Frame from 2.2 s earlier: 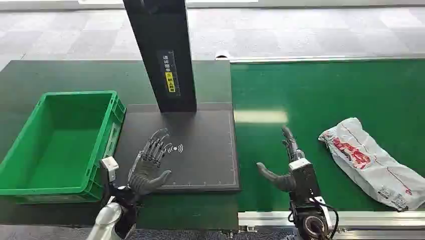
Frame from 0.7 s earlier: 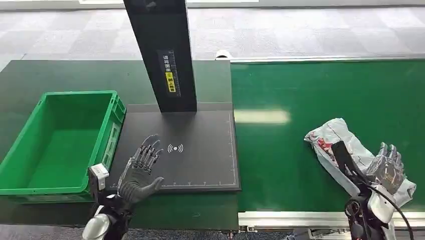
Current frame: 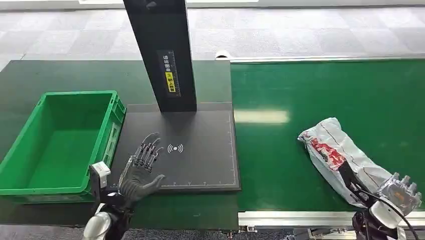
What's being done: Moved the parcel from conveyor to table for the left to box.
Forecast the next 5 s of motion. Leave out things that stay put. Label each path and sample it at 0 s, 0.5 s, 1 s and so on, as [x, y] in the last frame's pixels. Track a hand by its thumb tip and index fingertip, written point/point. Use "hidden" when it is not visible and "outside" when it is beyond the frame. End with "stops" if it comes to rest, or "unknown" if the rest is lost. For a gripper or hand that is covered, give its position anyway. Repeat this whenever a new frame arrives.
white mailer bag with red print: [351, 164] [345, 164] [334, 161] [328, 148] [347, 106] [310, 86] [238, 110] [218, 143] [209, 156] [204, 162] [200, 167]
left robot hand: [164, 176]/[163, 148] [163, 174]/[162, 147] [163, 173]/[161, 147] [159, 176]/[156, 149] [155, 178]/[153, 150] [147, 168]/[144, 142] [133, 159]/[124, 135] [130, 156]/[116, 132] [132, 157]/[116, 131] [133, 158]/[118, 132] [134, 159]/[121, 134]
right robot hand: [372, 187]/[396, 174] [361, 191]/[379, 179] [344, 183]/[357, 175] [333, 172]/[347, 163] [339, 141]/[361, 136] [307, 134]/[328, 123] [257, 154]/[270, 134] [244, 171]/[244, 151] [241, 180]/[237, 162] [241, 183]/[234, 158] [241, 184]/[232, 150]

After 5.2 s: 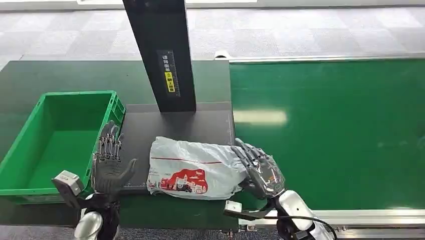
white mailer bag with red print: [199, 169] [199, 172] [200, 175] [200, 177] [197, 177] [190, 172] [169, 154] [150, 146] [138, 180] [141, 180] [149, 179]
large white mailer bag with red print: hidden hidden hidden [423, 134] [421, 135] [419, 137] [417, 138] [415, 139] [412, 141] [410, 141] [408, 143]
left robot hand: [135, 159]/[122, 135] [153, 167]/[141, 136] [171, 176]/[160, 138] [186, 182]/[177, 142] [185, 177]/[184, 153] [172, 168]/[173, 155] [144, 156]/[139, 146] [112, 143]/[105, 137] [67, 131]/[75, 124] [74, 132]/[80, 122] [86, 119]/[80, 106]
right robot hand: [242, 184]/[232, 147] [241, 183]/[239, 142] [241, 181]/[246, 136] [241, 180]/[251, 132] [243, 176]/[255, 134] [255, 165]/[272, 137] [254, 167]/[273, 135] [253, 169]/[274, 134] [252, 172]/[273, 137] [250, 175]/[270, 141] [254, 174]/[274, 139]

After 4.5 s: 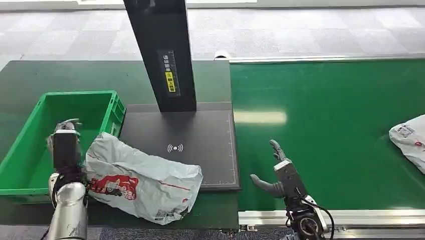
white mailer bag with red print: [141, 180] [149, 179] [144, 179] [144, 179] [144, 179] [144, 180] [143, 192] [141, 200] stops
large white mailer bag with red print: [410, 141] [408, 143] [407, 144] [405, 145] [403, 147] [402, 150] [400, 152] [398, 155] [396, 158] [394, 160] [391, 161]
left robot hand: [74, 132]/[80, 122] [86, 119]/[80, 106] [9, 166]/[20, 114] [39, 171]/[47, 115] [143, 193]/[138, 143] [141, 206]/[151, 168] [143, 201]/[148, 190] [141, 199]/[145, 190] [139, 179]/[144, 175] [149, 208]/[158, 174] [149, 201]/[155, 176]
right robot hand: [250, 175]/[270, 141] [254, 174]/[274, 139] [255, 174]/[274, 138] [256, 177]/[274, 142] [261, 179]/[279, 143] [259, 178]/[277, 143] [258, 177]/[278, 141] [258, 177]/[278, 141] [258, 177]/[277, 141] [256, 172]/[274, 135] [255, 174]/[273, 138]

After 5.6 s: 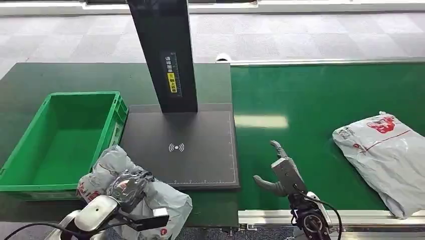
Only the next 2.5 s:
white mailer bag with red print: [135, 196] [147, 189] [159, 182] [117, 141] [72, 112] [58, 128]
large white mailer bag with red print: [388, 162] [385, 163] [382, 163] [377, 163] [372, 163] [369, 163]
left robot hand: [149, 192]/[152, 178] [155, 185]/[160, 170] [162, 178]/[168, 161] [121, 142]/[123, 123] [76, 109]/[67, 97] [62, 122]/[54, 113]
right robot hand: [254, 176]/[271, 141] [254, 176]/[272, 141] [255, 175]/[272, 140] [257, 181]/[275, 146] [258, 185]/[276, 150] [258, 184]/[276, 149]

